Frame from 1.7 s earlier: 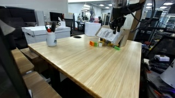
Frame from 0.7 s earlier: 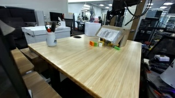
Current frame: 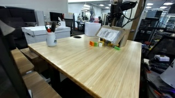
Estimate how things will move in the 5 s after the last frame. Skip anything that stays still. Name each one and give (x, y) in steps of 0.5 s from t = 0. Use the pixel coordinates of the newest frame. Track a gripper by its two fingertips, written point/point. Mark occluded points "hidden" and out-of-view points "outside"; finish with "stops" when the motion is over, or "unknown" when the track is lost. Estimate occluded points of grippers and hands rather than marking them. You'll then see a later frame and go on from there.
cardboard box: (113, 36) (114, 36) (115, 36) (116, 37) (116, 39) (116, 40) stops
gripper: (115, 25)/(110, 26) (112, 27)/(112, 27) (113, 27)/(113, 27) (114, 28)/(114, 28) (116, 35)/(116, 36) (117, 40)/(117, 41) (117, 39)/(115, 41) (119, 33)/(114, 38) (122, 33)/(116, 39) (125, 37)/(119, 43) (125, 41)/(119, 47)

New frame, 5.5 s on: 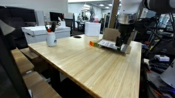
cardboard box: (116, 41) (116, 41) (116, 41) (116, 41) (117, 40) (117, 40) (116, 36) (114, 32) (112, 29) (110, 25) (107, 23)
yellow block: hidden hidden hidden hidden hidden hidden hidden (102, 41) (101, 40) (97, 39) (94, 38)
gripper: (125, 44)/(119, 50) (125, 47)/(119, 53) (124, 48)/(117, 54) (122, 46)/(115, 52) (125, 44)/(118, 52) (125, 47)/(121, 52) (121, 44)/(119, 46) (117, 36)/(116, 36) (115, 30)/(114, 31) (115, 23)/(114, 23) (115, 18)/(114, 19)

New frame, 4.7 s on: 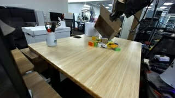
cardboard box: (108, 24) (107, 22) (107, 20) (108, 20) (110, 21) (111, 22) (112, 23) (114, 24) (116, 25) (119, 27) (120, 27)
blue block: (103, 38) (99, 39) stops
gripper: (115, 20)/(114, 21) (115, 17)/(114, 17) (117, 13)/(116, 14) (119, 12)/(118, 12) (120, 14)/(119, 14) (120, 15)/(119, 15) (120, 15)/(119, 15) (122, 14)/(121, 14) (124, 14)/(123, 14) (124, 14)/(124, 15) (126, 17)/(126, 17)

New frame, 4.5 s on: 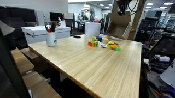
cardboard box: (119, 27) (120, 27) (121, 28) (122, 27) (122, 27) (121, 25) (121, 25) (122, 28) (122, 32) (122, 36) (122, 36)
gripper: (124, 15)/(124, 15) (126, 17)/(126, 17) (127, 14)/(127, 15) (128, 14)/(128, 15) (127, 12)/(127, 12) (127, 10)/(127, 10) (127, 10)/(126, 10) (127, 12)/(125, 12) (127, 11)/(123, 11) (126, 8)/(122, 7) (124, 15)/(121, 17)

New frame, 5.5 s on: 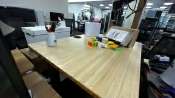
cardboard box: (122, 36) (122, 36) (123, 37) (124, 37) (125, 37) (127, 37) (127, 36) (128, 36) (129, 37) stops
gripper: (119, 21)/(114, 24) (118, 23)/(112, 27) (121, 23)/(115, 28) (123, 24)/(117, 29) (122, 27)/(118, 31) (121, 27)/(120, 29) (122, 27)/(121, 29) (122, 27)/(121, 29) (124, 27)/(123, 29) (124, 28)/(123, 29) (121, 29)/(121, 29)

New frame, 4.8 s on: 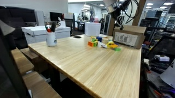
cardboard box: (129, 36) (130, 37) (130, 37) (130, 37) (130, 37) (130, 37) (130, 37) (130, 37) (130, 37) (129, 37) (126, 37)
gripper: (122, 28)/(122, 29) (120, 29)/(120, 29) (118, 25)/(118, 25) (119, 19)/(118, 19) (124, 18)/(120, 20) (129, 18)/(122, 22) (133, 16)/(125, 22) (131, 17)/(125, 24) (131, 18)/(127, 25) (131, 21)/(126, 27) (128, 24)/(123, 29)

